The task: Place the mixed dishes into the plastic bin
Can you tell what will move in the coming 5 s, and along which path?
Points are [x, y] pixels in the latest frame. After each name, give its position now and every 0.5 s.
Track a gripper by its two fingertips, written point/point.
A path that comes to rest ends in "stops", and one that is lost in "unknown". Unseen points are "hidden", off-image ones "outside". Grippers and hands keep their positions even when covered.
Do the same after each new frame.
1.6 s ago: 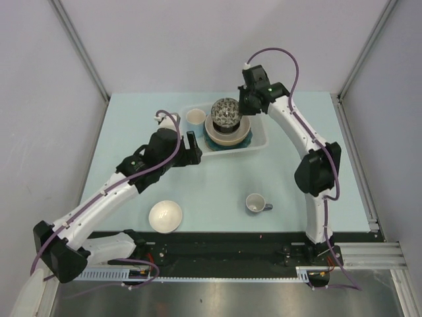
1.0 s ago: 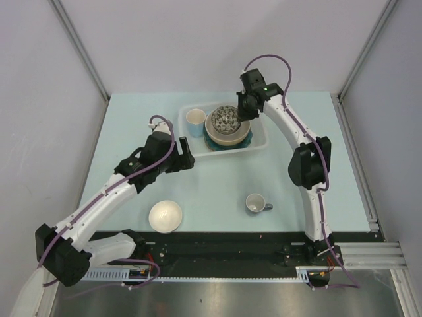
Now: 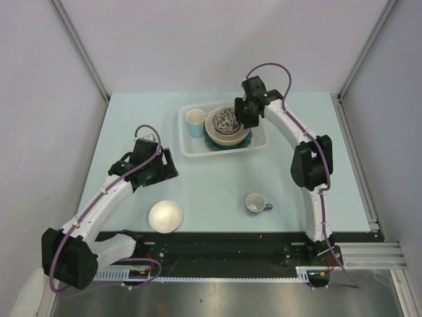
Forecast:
small white bowl: [166, 217] [166, 217] [166, 217] [166, 217] [168, 214] [174, 207] [183, 199] [201, 187] [201, 188] [203, 189] [210, 180]
robot's left gripper: [158, 180]/[177, 173] [159, 195]/[178, 189] [147, 201]/[166, 194] [146, 208]/[165, 200] [146, 214]/[166, 207] [155, 215]/[160, 213] [167, 201]/[167, 201] [187, 188]/[187, 188] [187, 189]/[187, 189] [187, 193]/[189, 193] [179, 178]/[190, 176]
robot's right gripper: [235, 126]/[245, 127] [234, 123]/[244, 124] [241, 109]/[253, 111] [250, 115]/[261, 118] [254, 117]/[265, 120] [254, 117]/[264, 120] [224, 141]/[235, 141] [212, 182]/[224, 179] [213, 196]/[222, 193] [217, 191]/[217, 191] [227, 179]/[227, 179]

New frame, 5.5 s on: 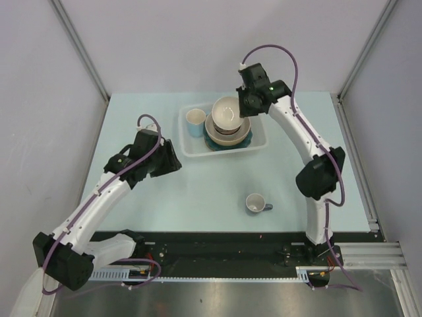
small grey mug: [256, 203] [256, 203] [256, 203] [256, 203] [256, 203] [256, 203] [256, 203] [250, 201] [213, 154] [199, 136] [198, 139]
robot's left gripper: [167, 169]/[180, 165] [167, 177]/[180, 173] [168, 179]/[181, 175] [169, 180]/[182, 177] [169, 182]/[183, 178] [175, 183]/[189, 180] [178, 185]/[192, 182] [178, 185]/[192, 182] [162, 181]/[180, 177] [150, 177]/[171, 171] [151, 181]/[172, 175]
robot's right gripper: [243, 116]/[243, 116] [242, 122]/[242, 122] [236, 120]/[244, 119] [235, 117]/[244, 117] [251, 109]/[269, 109] [256, 180]/[275, 179] [256, 198]/[273, 198] [258, 199]/[258, 199] [222, 148]/[222, 148] [205, 135]/[205, 135] [208, 136]/[208, 136]

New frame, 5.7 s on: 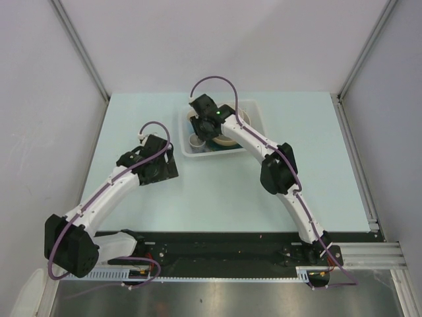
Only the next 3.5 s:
robot's left gripper: [153, 180]/[173, 174] [153, 178]/[173, 173] [155, 172]/[175, 166] [156, 171]/[176, 166] [159, 171]/[179, 166] [160, 170]/[180, 165] [161, 170]/[181, 165] [165, 169]/[185, 165]
robot's right gripper: [201, 141]/[207, 138] [198, 129]/[209, 126] [255, 112]/[270, 113] [257, 132]/[271, 134] [263, 140]/[270, 142] [262, 144]/[265, 144] [260, 147]/[266, 148] [266, 140]/[280, 144]

